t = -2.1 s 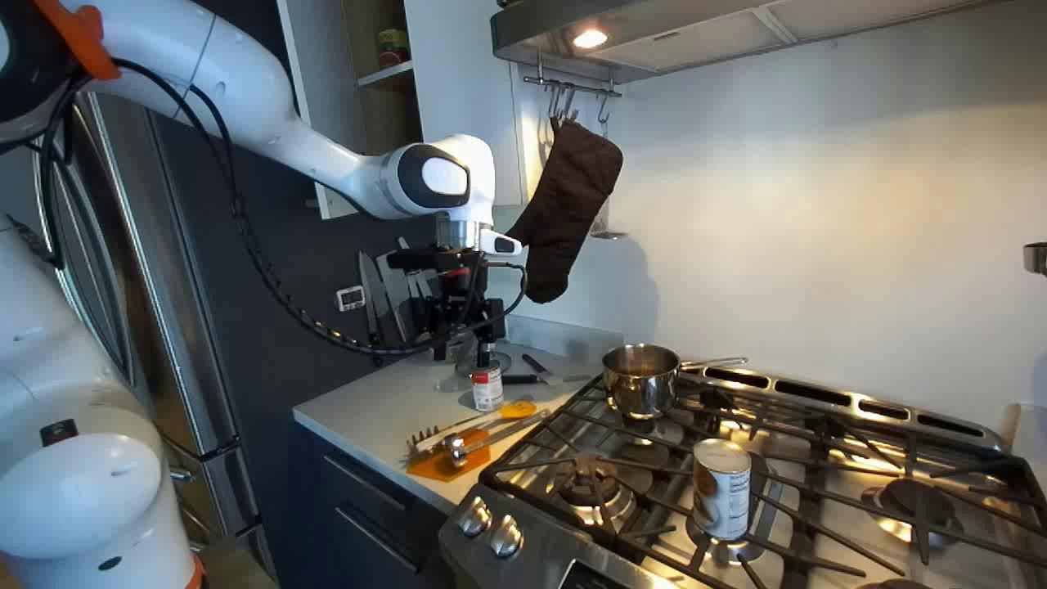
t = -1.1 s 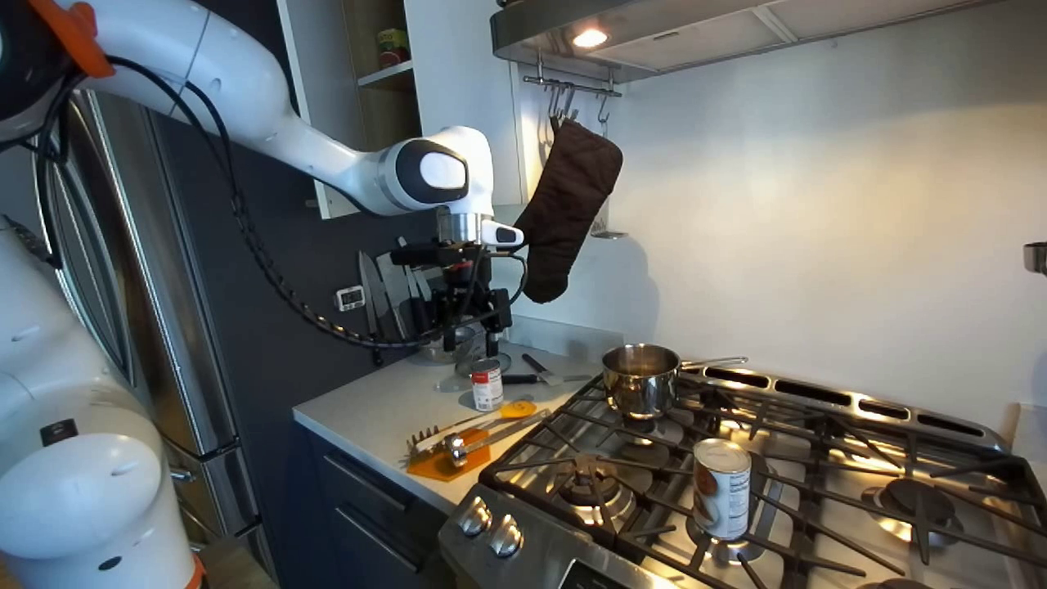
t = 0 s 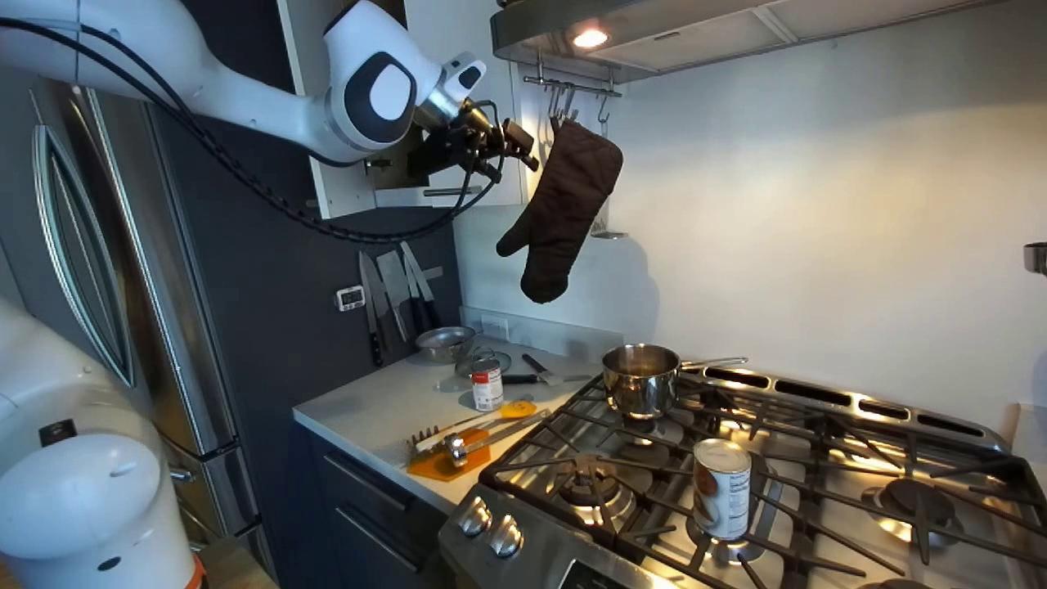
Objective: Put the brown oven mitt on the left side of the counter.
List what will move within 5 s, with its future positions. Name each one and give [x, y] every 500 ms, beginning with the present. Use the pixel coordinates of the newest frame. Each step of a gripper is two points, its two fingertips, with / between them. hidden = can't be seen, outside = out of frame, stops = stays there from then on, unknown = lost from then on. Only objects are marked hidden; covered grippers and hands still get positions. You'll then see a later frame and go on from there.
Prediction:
gripper: [537, 168]/[502, 180] [538, 152]/[503, 165] [537, 152]/[502, 165] [537, 152]/[502, 165] [536, 145]/[502, 158] [547, 128]/[513, 142] [556, 132]/[525, 145] [563, 132]/[536, 144] [565, 134]/[547, 143] [565, 135]/[559, 138] [573, 130]/[567, 133]

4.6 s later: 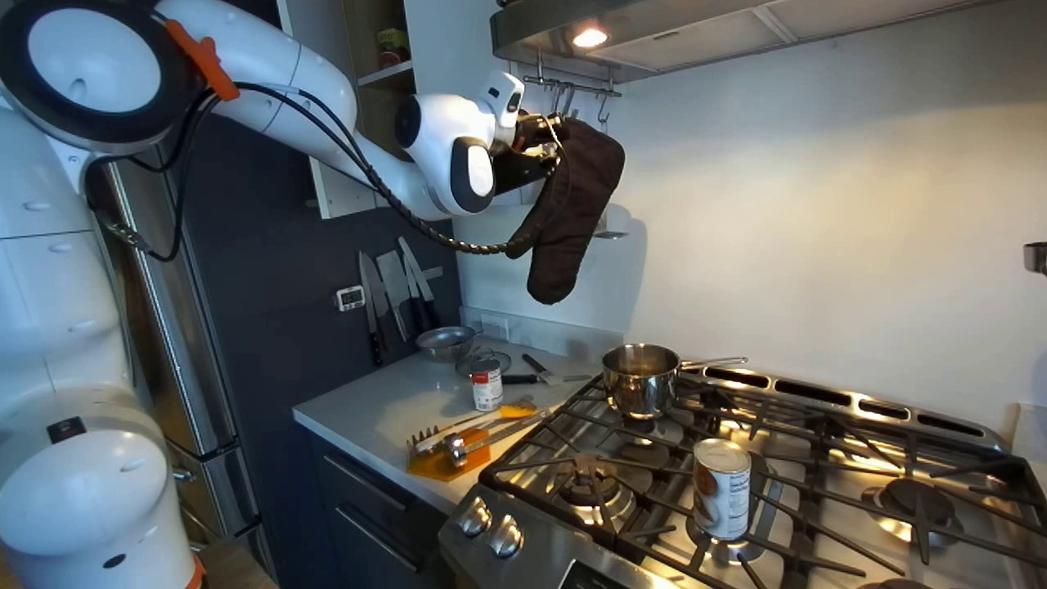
brown oven mitt: [569, 205] [573, 197] [577, 190] [577, 185] [574, 184] [571, 182] [578, 195] [576, 184] [575, 176] [578, 180] [581, 187]
gripper: [566, 134]/[560, 137] [574, 128]/[568, 131] [574, 117]/[568, 120] [573, 108]/[568, 112] [574, 110]/[569, 114] [555, 103]/[551, 107] [563, 114]/[559, 119] [565, 112]/[561, 118] [560, 89]/[557, 96] [566, 97]/[563, 104] [571, 102]/[568, 109]

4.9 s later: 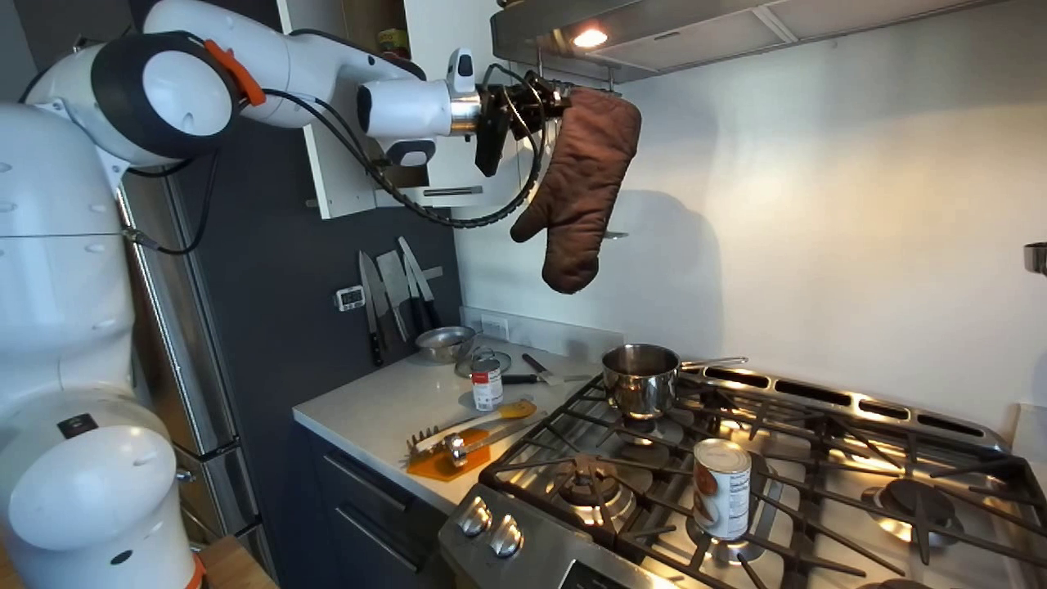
brown oven mitt: [581, 187] [580, 187] [579, 187] [583, 177] [584, 177] [587, 183] [591, 190] [578, 228] [560, 275] [545, 357] [533, 429]
gripper: [570, 102]/[568, 109] [572, 101]/[569, 109] [571, 103]/[568, 111] [571, 93]/[568, 101] [573, 93]/[571, 101] [578, 90]/[575, 98] [589, 103]/[586, 111] [589, 123]/[585, 131] [572, 182]/[568, 189] [532, 271]/[526, 276] [509, 303]/[503, 306]

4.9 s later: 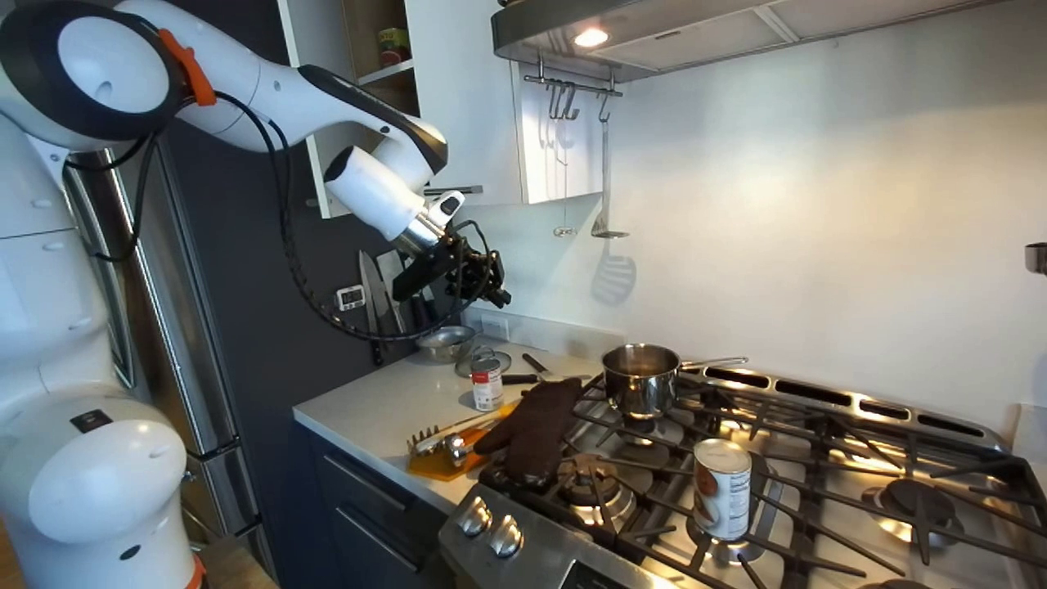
gripper: [511, 300]/[505, 304] [498, 337]/[492, 340] [519, 367]/[492, 372] [567, 352]/[531, 358] [582, 360]/[542, 363] [566, 390]/[527, 387] [573, 406]/[534, 400] [575, 420]/[536, 413] [574, 422]/[535, 414] [562, 430]/[542, 425] [553, 428]/[547, 426]

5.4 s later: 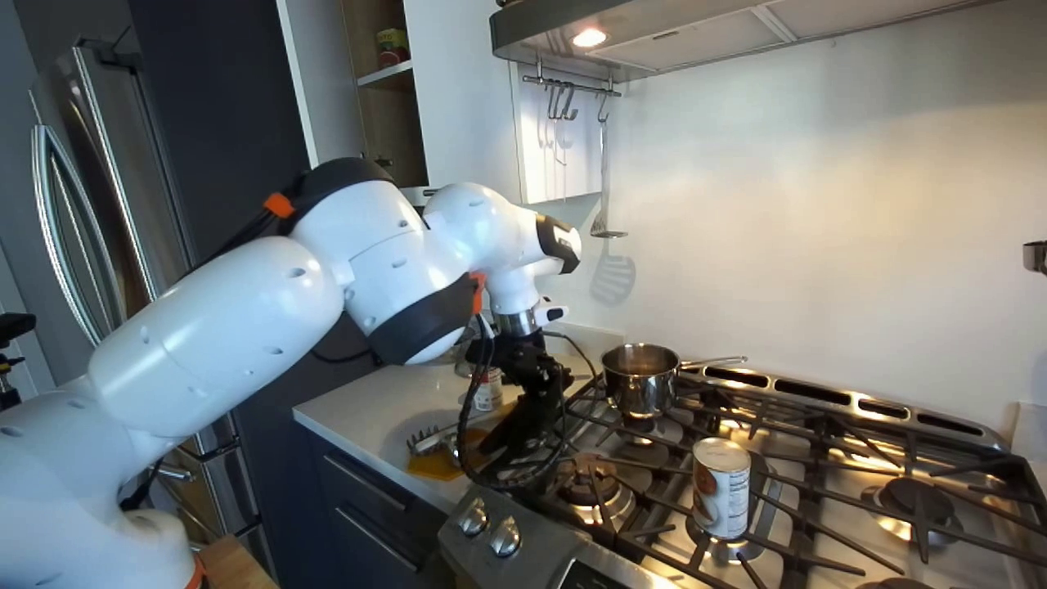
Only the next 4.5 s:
brown oven mitt: [525, 414] [513, 365] [479, 330] [450, 320] [411, 332] [379, 350] [384, 376] [389, 395] [393, 401] [397, 407]
gripper: [545, 406]/[539, 405] [530, 346]/[525, 346] [496, 309]/[490, 309] [464, 300]/[458, 300] [418, 312]/[413, 312] [391, 338]/[385, 338] [393, 369]/[388, 369] [404, 378]/[396, 378] [426, 351]/[400, 355] [453, 314]/[428, 321]

